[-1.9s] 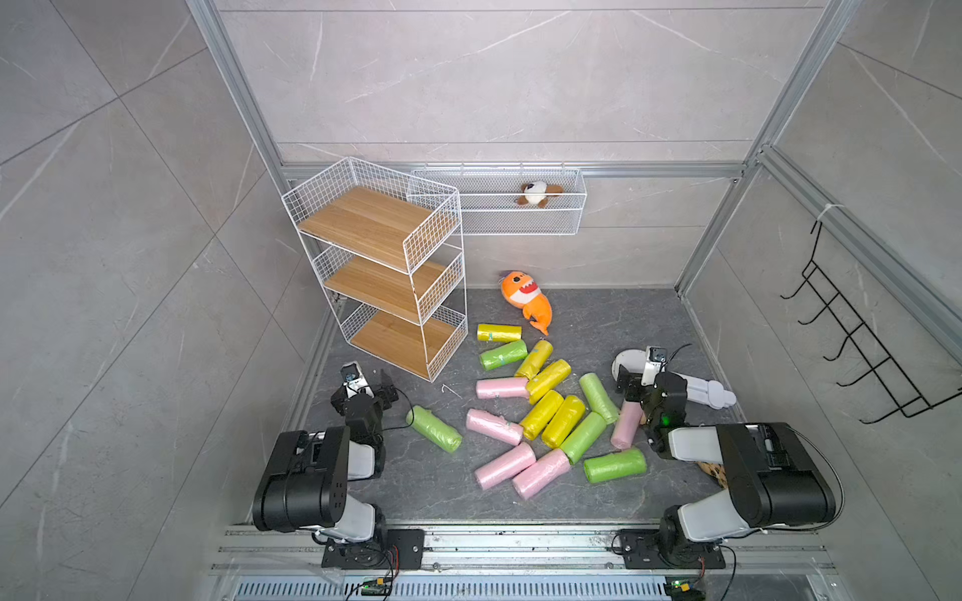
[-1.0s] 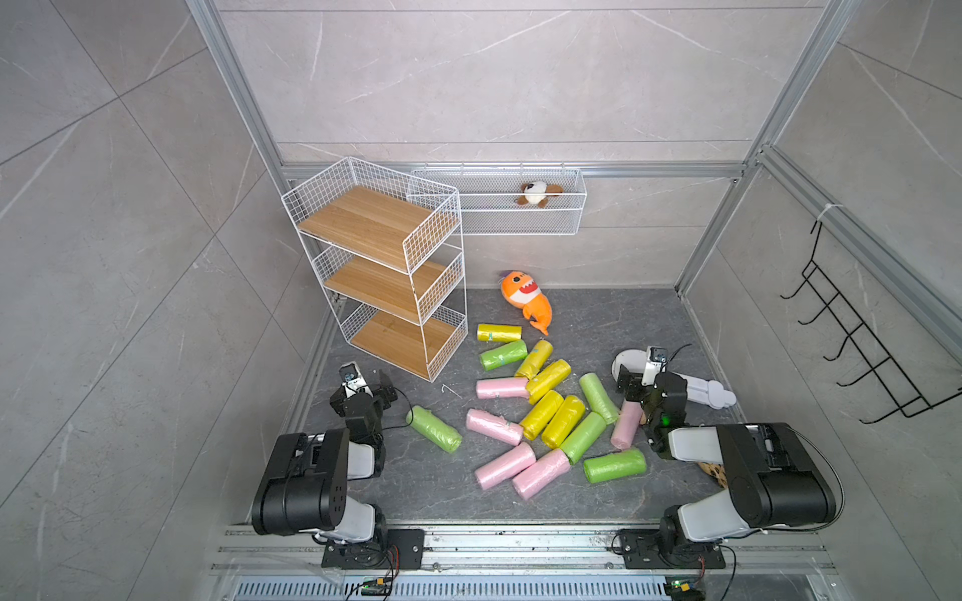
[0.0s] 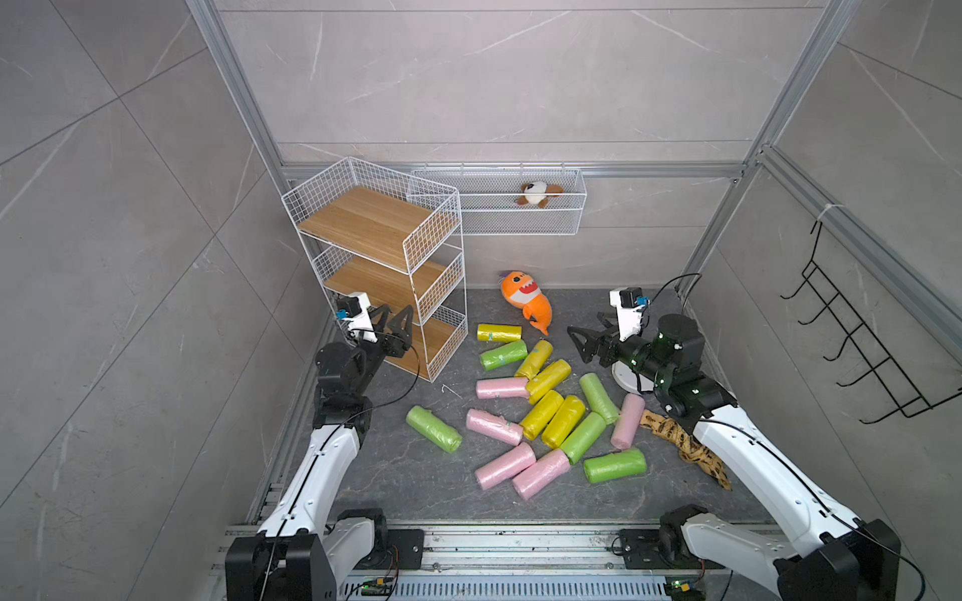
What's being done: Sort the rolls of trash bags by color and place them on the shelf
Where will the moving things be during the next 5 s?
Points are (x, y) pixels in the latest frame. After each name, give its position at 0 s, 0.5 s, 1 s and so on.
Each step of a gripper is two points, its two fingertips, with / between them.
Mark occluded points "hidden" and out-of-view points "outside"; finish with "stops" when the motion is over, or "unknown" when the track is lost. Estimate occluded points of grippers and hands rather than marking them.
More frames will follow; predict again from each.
robot's left gripper: (390, 306)/(413, 308) (420, 300)/(429, 303) (434, 297)/(437, 297) (447, 298)/(450, 298) (458, 285)/(461, 285) (447, 303)/(473, 301) (440, 361)/(467, 357) (383, 364)/(407, 349) (369, 358)/(394, 341) (366, 358)/(391, 341) (390, 349)/(410, 336)
robot's right gripper: (568, 328)/(598, 315) (565, 337)/(594, 324) (564, 340)/(593, 328) (565, 343)/(594, 333) (563, 348)/(593, 338) (544, 377)/(572, 365) (507, 447)/(531, 421) (444, 454)/(466, 426) (428, 443)/(450, 420) (428, 442)/(442, 427) (449, 426)/(458, 412)

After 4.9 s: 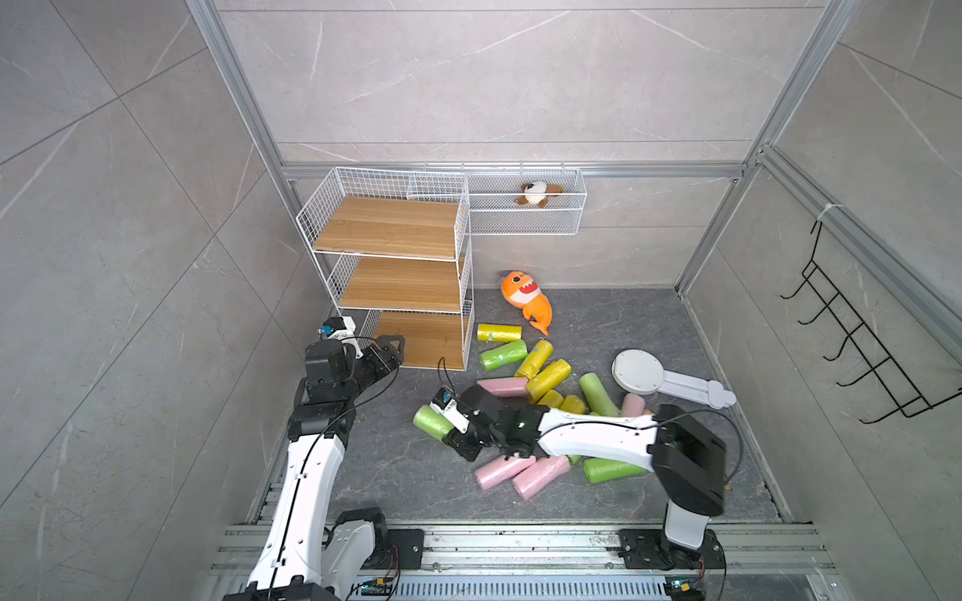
green trash bag roll: (439, 425) (463, 411) (487, 397) (494, 389) (481, 342) (426, 238) (351, 221) (333, 221) (334, 217) stops
robot's left gripper: (381, 354)/(403, 339) (435, 352)/(451, 347) (469, 378)/(486, 379) (477, 382)/(484, 384) (470, 341)/(478, 345) (404, 232)/(420, 232) (324, 223)/(340, 216) (318, 224)/(336, 220) (318, 218)/(338, 215) (315, 228)/(348, 222) (301, 226)/(341, 215)
robot's right gripper: (444, 440)/(454, 426) (483, 401)/(492, 383) (493, 407)/(500, 389) (496, 406)/(503, 386) (512, 404)/(534, 360) (522, 395)/(549, 352) (519, 400)/(544, 356) (513, 403)/(537, 361) stops

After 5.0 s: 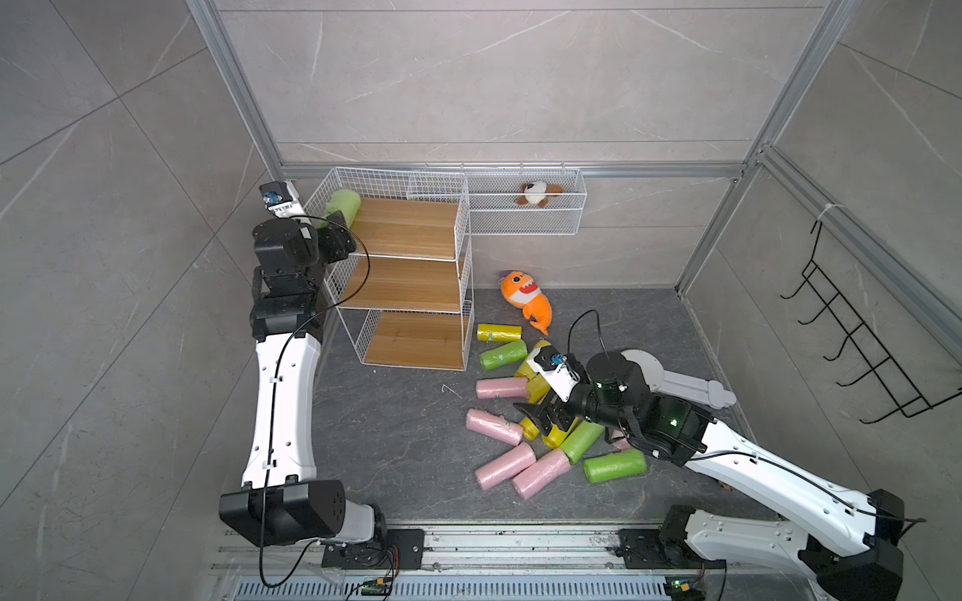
green trash bag roll: (504, 355) (504, 355) (504, 355) (504, 355) (504, 355) (504, 356) (506, 359) (514, 338) (511, 327) stops
robot's left gripper: (301, 226)/(341, 215) (366, 315)/(392, 303) (432, 385)/(455, 375) (432, 381)/(455, 373) (432, 378)/(456, 370) (431, 378)/(455, 371) (430, 378)/(455, 372) (447, 363)/(468, 355) (470, 353)/(486, 342) (488, 336)/(501, 326) (497, 334)/(502, 329)
robot's right gripper: (515, 404)/(541, 366) (524, 393)/(554, 375) (498, 371)/(524, 370) (487, 352)/(510, 362) (496, 345)/(517, 364) (505, 342)/(521, 360) (510, 347)/(519, 358) (520, 324)/(526, 334) (516, 314)/(519, 323) stops

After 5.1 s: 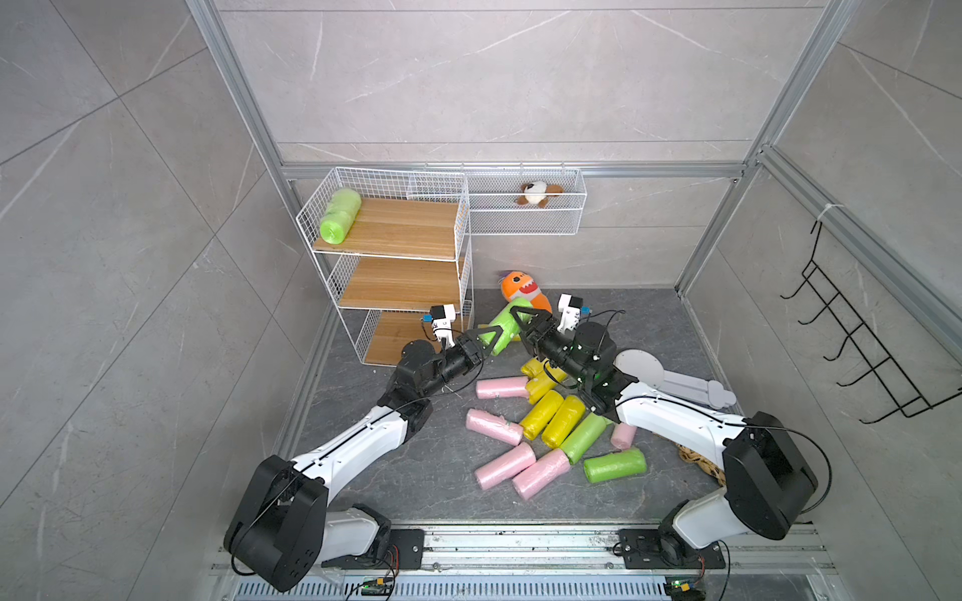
green trash bag roll: (507, 325) (504, 323) (453, 264) (405, 228) (358, 212) (362, 214) stops
robot's left gripper: (497, 335)/(502, 330) (489, 332)/(497, 329) (457, 295)/(471, 296) (386, 218)/(409, 217) (350, 220)/(370, 219) (357, 222)/(375, 223) (351, 219)/(372, 220) (340, 215)/(368, 217) (340, 221)/(376, 218) (396, 346)/(419, 342) (420, 383)/(439, 379)
robot's right gripper: (512, 309)/(515, 322) (528, 310)/(536, 328) (551, 332)/(571, 334) (548, 340)/(572, 339) (546, 343)/(571, 343) (542, 347)/(567, 347) (541, 348)/(566, 348) (539, 350)/(565, 351) (544, 364)/(575, 365) (573, 388)/(610, 388) (585, 387)/(617, 380)

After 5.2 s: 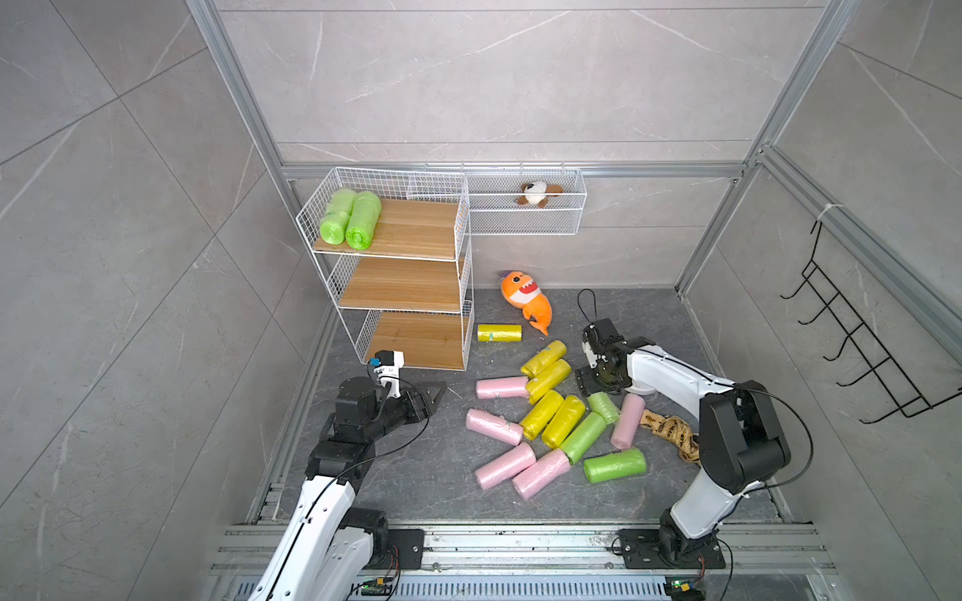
green trash bag roll: (598, 398) (597, 395) (598, 385) (587, 358) (554, 340) (533, 338) (528, 335) (502, 320) (445, 286) (394, 230) (390, 221)
robot's left gripper: (428, 390)/(446, 386) (439, 389)/(457, 386) (450, 388)/(468, 385) (470, 381)/(490, 379) (513, 367)/(531, 366) (517, 347)/(529, 345) (525, 335)/(529, 335) (508, 342)/(515, 342) (441, 301)/(453, 300) (390, 243)/(404, 242) (393, 223)/(406, 224)
robot's right gripper: (582, 389)/(610, 382) (580, 385)/(595, 380) (582, 382)/(595, 378) (579, 330)/(593, 329) (547, 319)/(556, 323) (537, 303)/(541, 309) (537, 297)/(539, 304) (534, 296)/(548, 308) (540, 326)/(577, 311) (542, 336)/(580, 319) (543, 340)/(581, 324)

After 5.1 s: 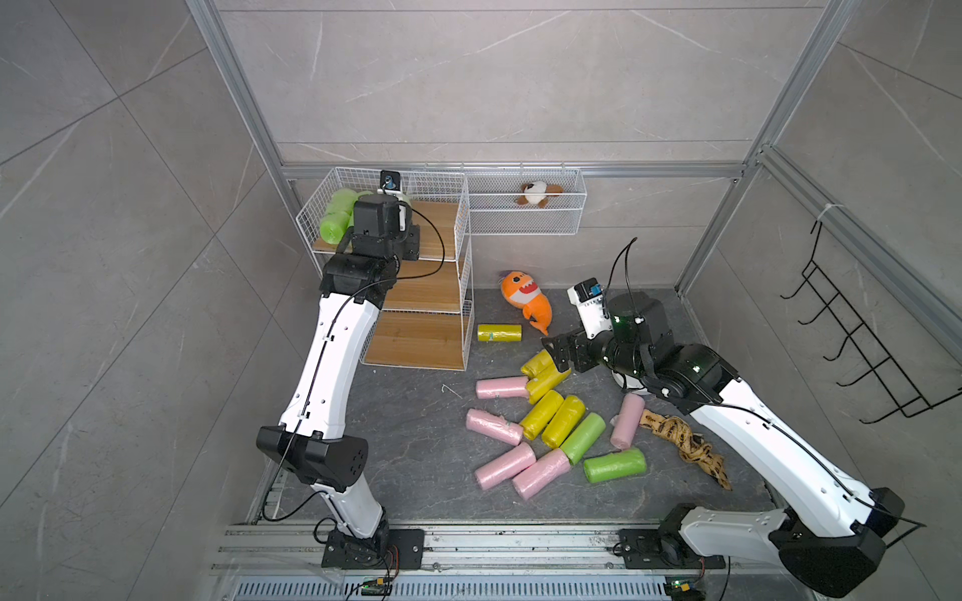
green trash bag roll: (582, 437) (582, 437) (582, 437) (582, 437) (582, 437) (582, 437) (585, 431) (585, 414) (566, 366) (553, 334) (547, 329)
robot's left gripper: (389, 225)/(402, 226) (375, 220)/(396, 223) (370, 216)/(398, 220) (378, 258)/(409, 258) (423, 360)/(444, 357) (448, 371)/(467, 371) (452, 371)/(471, 370) (459, 369)/(478, 368) (505, 361)/(525, 360) (527, 341)/(546, 338) (539, 342)/(550, 339)
robot's right gripper: (544, 341)/(581, 324) (544, 345)/(582, 328) (544, 345)/(582, 329) (548, 386)/(585, 374) (576, 422)/(611, 422) (580, 429)/(607, 439) (578, 421)/(599, 434) (591, 393)/(604, 403) (576, 332)/(581, 343) (559, 315)/(560, 326) (554, 312)/(555, 323)

